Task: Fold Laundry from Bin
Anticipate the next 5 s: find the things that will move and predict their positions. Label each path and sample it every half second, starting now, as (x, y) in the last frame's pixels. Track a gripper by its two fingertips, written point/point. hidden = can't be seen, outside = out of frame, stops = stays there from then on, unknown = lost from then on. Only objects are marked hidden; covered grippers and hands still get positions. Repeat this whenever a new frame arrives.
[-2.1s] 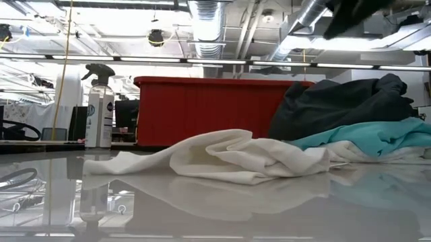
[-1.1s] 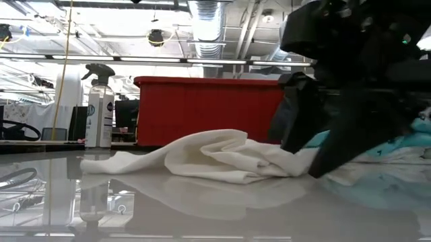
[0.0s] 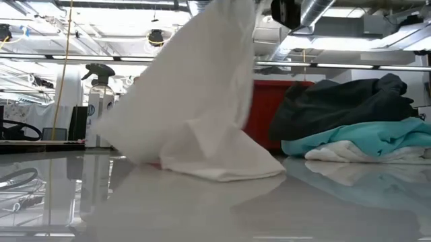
white shorts: (197, 108) (201, 96) (206, 84) (204, 81) (193, 89) (182, 98) (189, 99) (195, 99) (202, 99) (199, 123) (195, 147)
robot's left gripper: outside (194, 24)/(212, 3) (180, 58)/(203, 48) (165, 50)/(171, 47) (159, 30)/(159, 30) (146, 49)/(146, 49) (133, 22)/(133, 22) (157, 45)/(157, 45) (170, 49)/(170, 49) (136, 81)/(136, 81) (131, 33)/(126, 17)
robot's right gripper: (231, 0)/(231, 2) outside outside outside (216, 17)/(216, 18) (236, 45)/(236, 46) (269, 33)/(269, 34) (241, 38)/(241, 39) (230, 40)/(230, 40) (260, 68)/(261, 69) (284, 51)/(283, 77)

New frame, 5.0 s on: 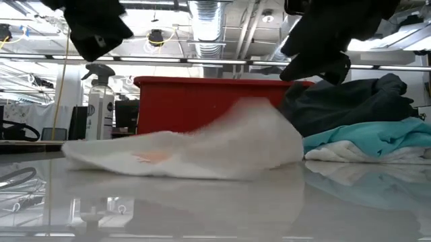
white shorts: (195, 147) (181, 164) (181, 164) (180, 165) (179, 165) (179, 165) (178, 168) (166, 161) (150, 140) (143, 130) (137, 128)
robot's left gripper: (131, 33)/(126, 17) (140, 77)/(145, 68) (143, 76)/(150, 65) (140, 77)/(144, 66) (139, 78)/(142, 66) (138, 78)/(141, 66) (138, 78)/(141, 65) (139, 78)/(142, 65) (143, 53)/(147, 36) (125, 59)/(121, 50) (139, 84)/(126, 96)
robot's right gripper: (284, 51)/(283, 77) (249, 89)/(255, 104) (204, 127)/(223, 140) (189, 138)/(210, 146) (205, 142)/(228, 149) (198, 138)/(221, 147) (195, 158)/(217, 165) (189, 138)/(190, 138) (160, 80)/(161, 80) (154, 64)/(155, 65) (150, 61)/(151, 62)

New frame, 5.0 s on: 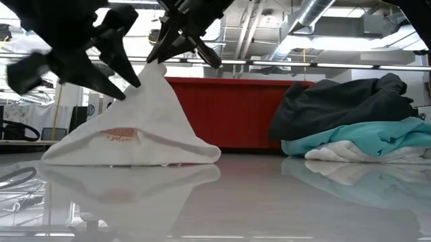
white shorts: (137, 128) (137, 128) (118, 113) (113, 86) (110, 57) (108, 28) (117, 16) (127, 7) (145, 1) (175, 3) (186, 3)
robot's left gripper: (139, 84)/(126, 96) (148, 74)/(139, 89) (142, 41)/(138, 51) (73, 51)/(72, 48) (33, 82)/(37, 77) (47, 84)/(55, 76) (98, 60)/(106, 52) (106, 18)/(111, 2) (111, 10)/outside outside outside
robot's right gripper: (150, 61)/(151, 62) (146, 57)/(147, 58) (137, 41)/(138, 42) (121, 9)/(121, 11) outside outside outside outside outside outside outside

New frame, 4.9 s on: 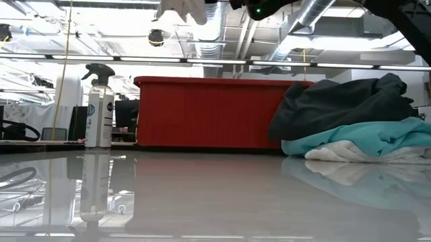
white shorts: (183, 3) (195, 2) hidden hidden hidden hidden hidden hidden (168, 3) (124, 33) (113, 48)
robot's right gripper: outside outside outside outside outside outside outside outside outside (168, 14)/(170, 27) (178, 19)/(180, 26)

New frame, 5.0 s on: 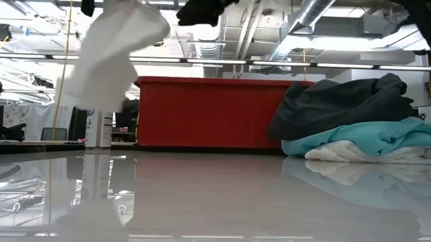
white shorts: (113, 48) (131, 44) (133, 31) (129, 23) (127, 19) (130, 21) (132, 30) (146, 51) (164, 75) (186, 79) (199, 71)
robot's left gripper: outside outside outside outside outside outside outside (130, 3)/outside (100, 58)/(107, 50) (119, 97)/(127, 89) (134, 63)/(140, 65)
robot's right gripper: (178, 19)/(180, 26) (180, 13)/(186, 23) outside/(179, 13) outside/(175, 11) (155, 0)/(164, 14) outside/(165, 6) (167, 5)/(167, 6) (177, 23)/(177, 23) (178, 29)/(179, 29) (188, 22)/(188, 22) (198, 11)/(198, 11)

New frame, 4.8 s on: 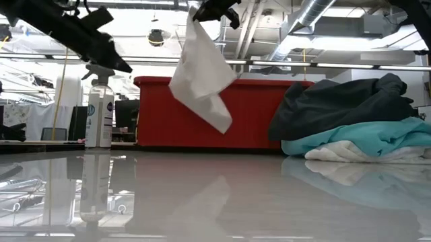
white shorts: (201, 74) (196, 66) (192, 59) (187, 51) (191, 52) (184, 59) (180, 72) (179, 87) (177, 102) (158, 118) (119, 148)
robot's left gripper: (127, 71)/(132, 72) (144, 52)/(152, 56) (159, 63)/(167, 70) (150, 55)/(160, 63) (159, 51)/(167, 59) (161, 55)/(163, 56) (152, 36)/(152, 36) (139, 63)/(139, 63) (149, 52)/(149, 52) (107, 80)/(107, 80) outside
robot's right gripper: (194, 18)/(195, 18) (198, 5)/(199, 5) outside outside outside outside (206, 32)/(206, 32) (212, 52)/(212, 52) (213, 56)/(213, 56) (205, 78)/(206, 79) (223, 62)/(224, 82)

